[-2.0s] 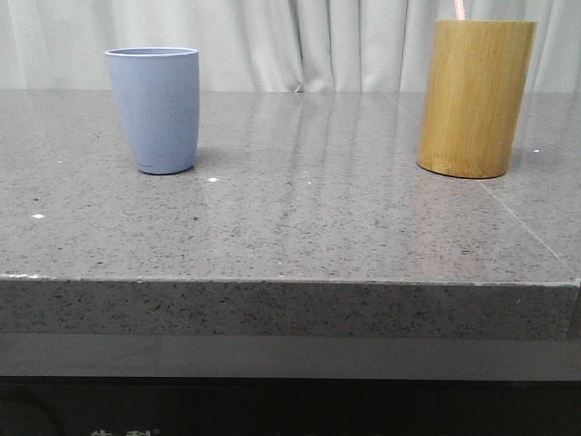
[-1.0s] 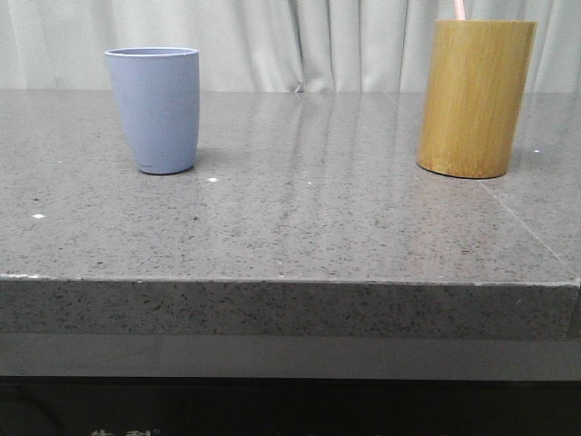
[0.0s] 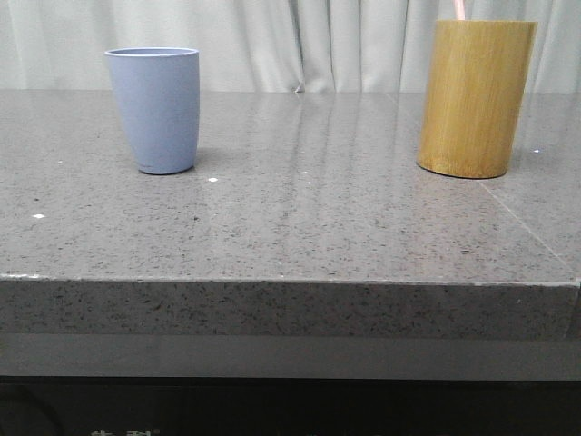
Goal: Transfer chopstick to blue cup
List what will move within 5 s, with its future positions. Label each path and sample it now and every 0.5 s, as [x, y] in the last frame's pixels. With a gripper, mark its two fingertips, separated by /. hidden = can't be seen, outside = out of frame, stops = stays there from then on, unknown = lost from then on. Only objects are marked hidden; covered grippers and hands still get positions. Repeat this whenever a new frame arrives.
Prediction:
blue cup: [157, 109] [157, 109] [157, 109] [157, 109] [157, 109] [157, 109] [157, 109] [157, 109] [201, 99] [316, 73] [345, 97]
black gripper: outside outside outside outside outside outside outside [97, 80]/[155, 77] [159, 73]/[173, 71] [274, 53]/[288, 50] [302, 73]/[329, 71]

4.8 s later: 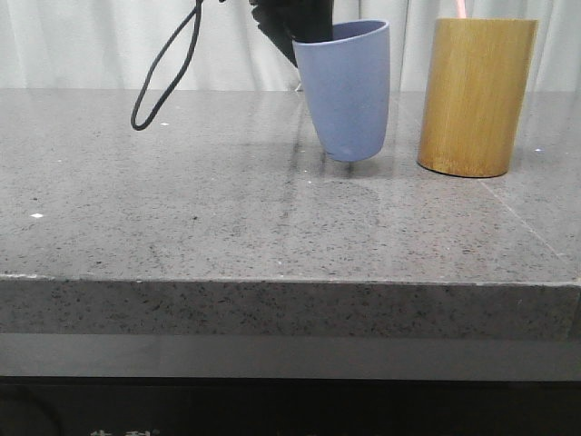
blue cup: [346, 89] [344, 108] stops
pink chopstick: [468, 64] [468, 64] [468, 64] [468, 64] [468, 64] [468, 64] [468, 64] [468, 64] [468, 27] hidden [341, 32]
black gripper: [305, 72]/[319, 69] [299, 74]/[343, 73] outside outside outside outside outside outside outside outside outside

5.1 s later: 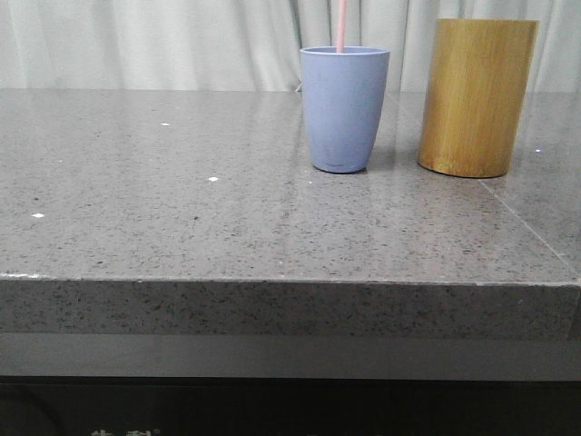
pink chopstick: [341, 32] [340, 43] [339, 54] [338, 62] stops

